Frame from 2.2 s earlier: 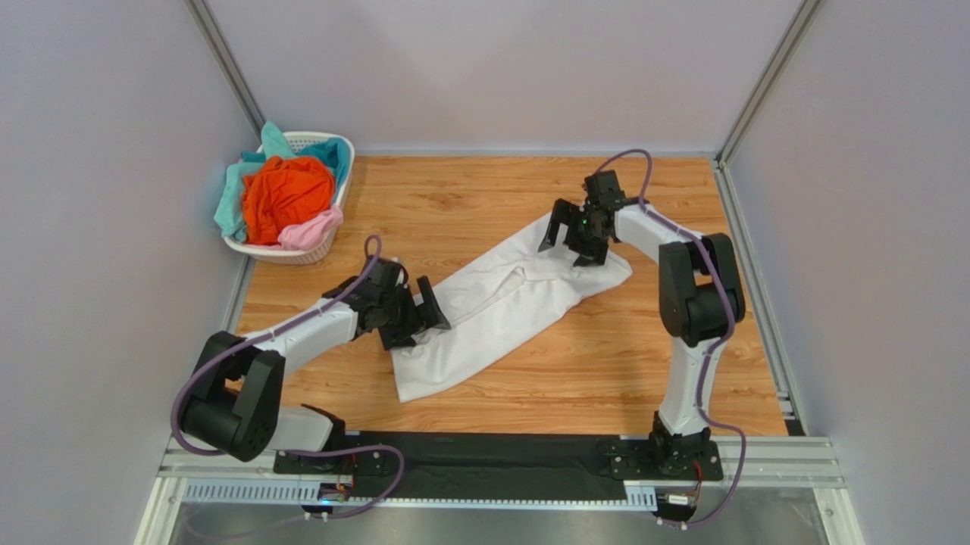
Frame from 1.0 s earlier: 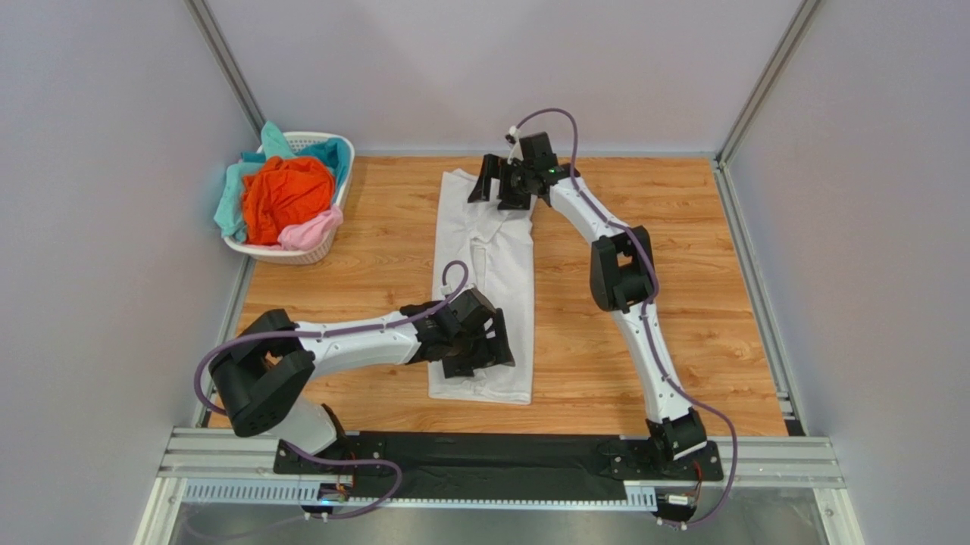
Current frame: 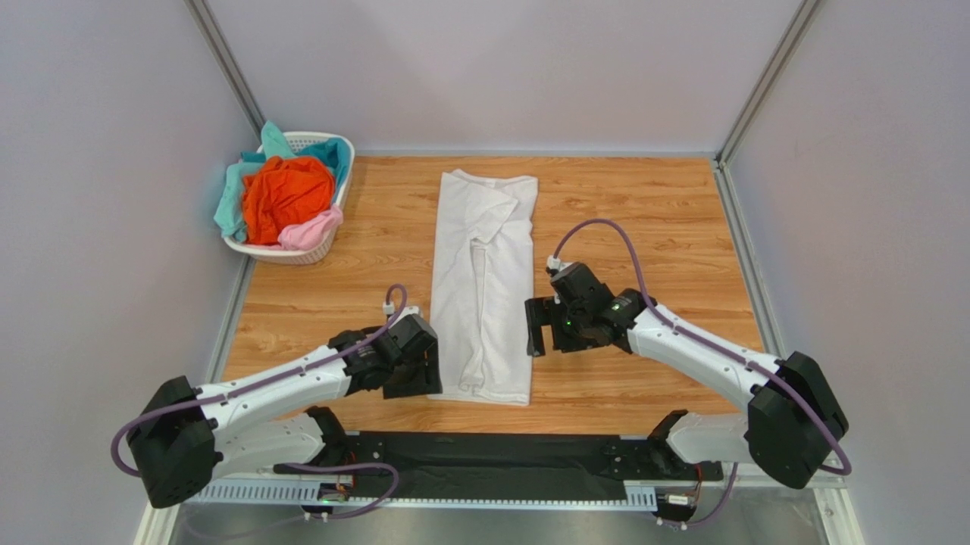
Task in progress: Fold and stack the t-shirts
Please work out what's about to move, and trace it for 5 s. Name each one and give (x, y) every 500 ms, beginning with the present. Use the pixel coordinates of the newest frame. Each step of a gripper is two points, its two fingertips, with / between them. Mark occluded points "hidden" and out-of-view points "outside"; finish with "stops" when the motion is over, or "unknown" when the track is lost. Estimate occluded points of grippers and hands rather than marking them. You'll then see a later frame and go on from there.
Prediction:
white t-shirt: (483, 288) (483, 288) (483, 288) (483, 288) (482, 294) (483, 287) (485, 262) (486, 257) stops
robot's left gripper: (412, 392)/(441, 389) (427, 397)/(437, 396) (431, 394)/(431, 394) (430, 394)/(430, 394) (429, 407)/(429, 407) (435, 363)/(435, 363) (442, 290)/(442, 290) (444, 261)/(444, 261) (449, 254)/(449, 254) (434, 258)/(462, 250) (433, 283)/(468, 273)
robot's right gripper: (529, 351)/(569, 345) (518, 384)/(555, 373) (515, 406)/(544, 395) (528, 401)/(528, 401) (531, 413)/(531, 413) (529, 358)/(529, 358) (530, 285)/(530, 285) (534, 259)/(534, 259) (532, 251)/(532, 251) (521, 253)/(548, 253) (496, 281)/(527, 278)

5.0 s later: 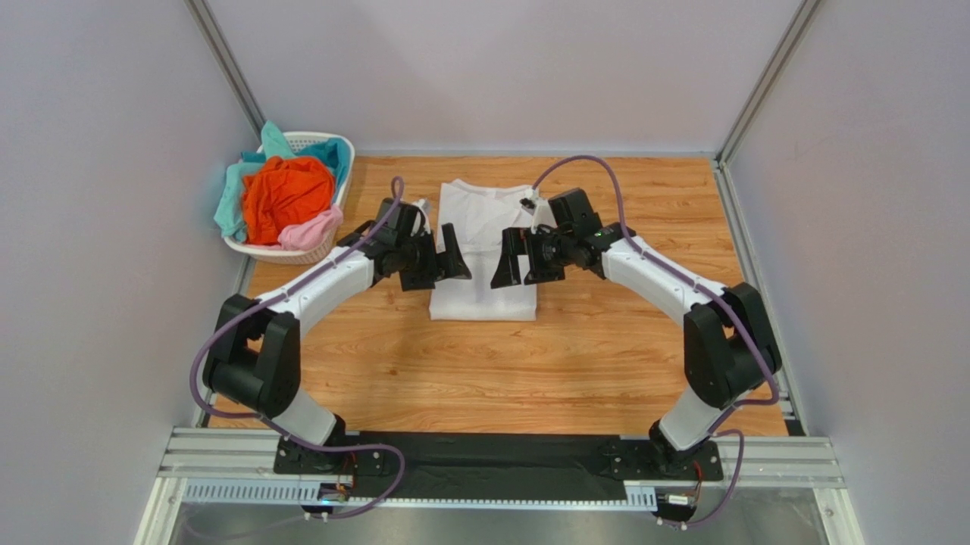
white t-shirt: (487, 253) (485, 256) (485, 257) (485, 257) (484, 257) (483, 257) (483, 257) (483, 259) (479, 292) (477, 311) (473, 311)
robot's left gripper: (436, 285)/(470, 275) (441, 316)/(473, 304) (429, 314)/(463, 303) (420, 325)/(446, 317) (434, 333)/(437, 332) (435, 332)/(435, 332) (419, 330)/(434, 326) (432, 326)/(432, 326) (423, 329)/(423, 329) (412, 321)/(412, 321) (407, 301)/(407, 301)
robot's right gripper: (493, 284)/(524, 281) (492, 312)/(522, 314) (503, 305)/(536, 303) (519, 323)/(549, 319) (522, 330)/(533, 328) (526, 329)/(526, 329) (526, 326)/(526, 326) (528, 329)/(528, 329) (531, 354)/(531, 354) (529, 361)/(529, 361) (530, 335)/(530, 335)

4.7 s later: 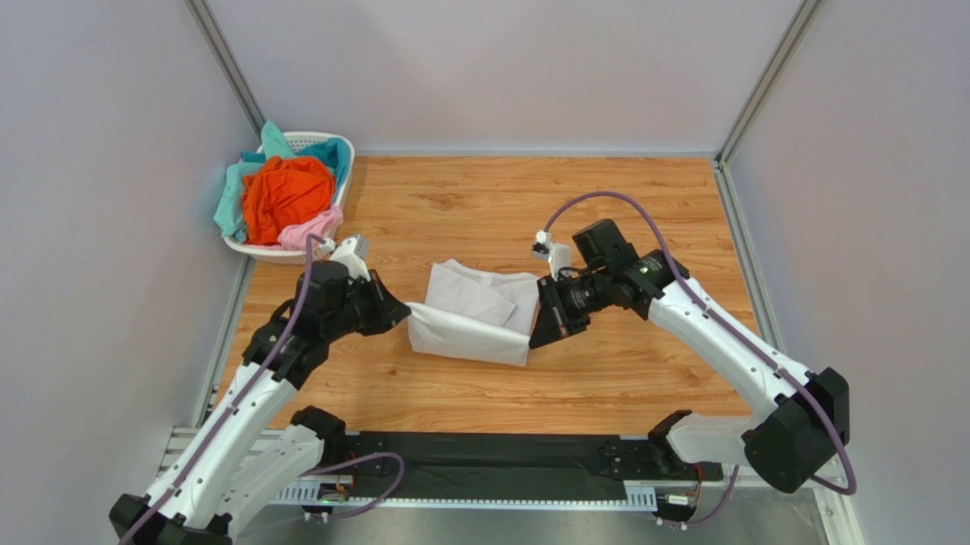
white t-shirt: (474, 313) (472, 309) (476, 304) (477, 293) stops
robot's left gripper: (409, 309)/(409, 309) (407, 292)/(407, 292) (423, 265)/(423, 265) (433, 243)/(433, 243) (436, 240)/(436, 240) (436, 244)/(438, 243) (411, 248)/(447, 238) (438, 275)/(468, 264) (438, 292)/(468, 280) (424, 295)/(458, 285) (351, 296)/(392, 280)
robot's right gripper: (530, 345)/(530, 345) (532, 318)/(532, 318) (541, 290)/(541, 290) (542, 267)/(542, 267) (540, 260)/(540, 260) (537, 259)/(541, 259) (515, 259)/(551, 261) (478, 281)/(506, 280) (481, 295)/(511, 295) (493, 285)/(527, 278) (517, 268)/(556, 266)

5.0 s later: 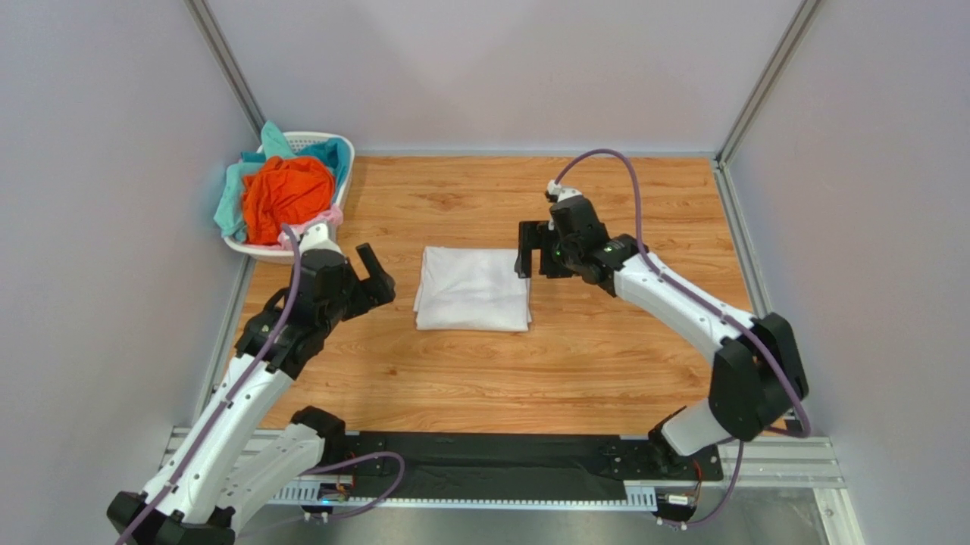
white t-shirt: (473, 289) (473, 289) (477, 291) (533, 309) (582, 292) (629, 228) (660, 203) (668, 199) stops
robot's left gripper: (351, 296)/(392, 280) (335, 320)/(378, 303) (339, 316)/(382, 298) (341, 315)/(384, 299) (343, 312)/(386, 296) (342, 313)/(385, 297) (345, 310)/(388, 295) (348, 304)/(391, 288) (344, 298)/(387, 282) stops
robot's right gripper: (517, 268)/(556, 266) (511, 292)/(536, 292) (517, 298)/(521, 298) (581, 325)/(581, 325) (627, 294)/(628, 294) (674, 236)/(674, 236) (704, 210)/(704, 210) (702, 195)/(728, 200) (693, 165)/(736, 172) (662, 177)/(709, 190) (604, 281)/(646, 291)

